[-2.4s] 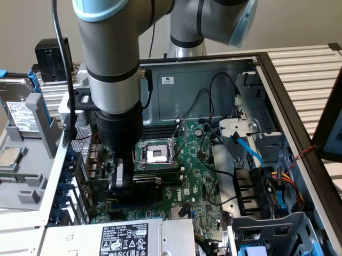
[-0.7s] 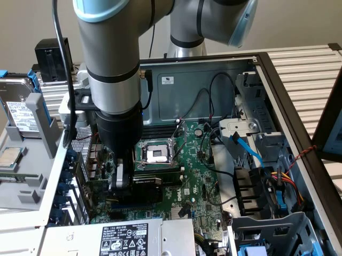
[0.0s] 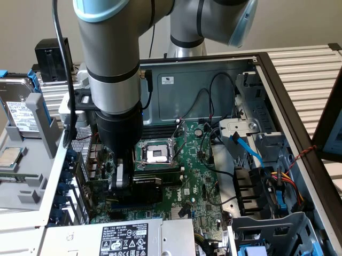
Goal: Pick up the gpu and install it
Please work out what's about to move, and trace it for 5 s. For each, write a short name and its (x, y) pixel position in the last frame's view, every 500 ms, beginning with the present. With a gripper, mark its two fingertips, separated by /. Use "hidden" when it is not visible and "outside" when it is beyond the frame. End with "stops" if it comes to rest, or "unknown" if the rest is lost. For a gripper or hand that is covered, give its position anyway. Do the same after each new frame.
black robot gripper: (126, 196)/(126, 189) (125, 197)/(126, 188) (125, 198)/(126, 185) (125, 196)/(126, 179) (124, 195)/(126, 173) (124, 191)/(125, 168) (123, 187)/(125, 164) (123, 183)/(124, 160) (122, 179)/(124, 157) (122, 176)/(123, 161) (121, 174)/(122, 165)

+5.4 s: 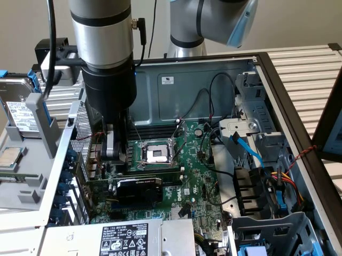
black robot gripper: (121, 172)/(121, 169) (120, 172)/(120, 169) (119, 172)/(119, 169) (118, 173)/(119, 170) (119, 175)/(120, 172) (120, 177)/(121, 174) (120, 179)/(121, 176) stops

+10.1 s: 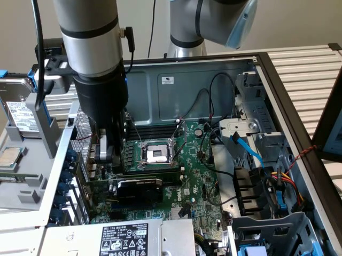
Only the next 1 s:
black robot gripper: (118, 173)/(118, 171) (117, 166)/(118, 164) (117, 162)/(118, 159)

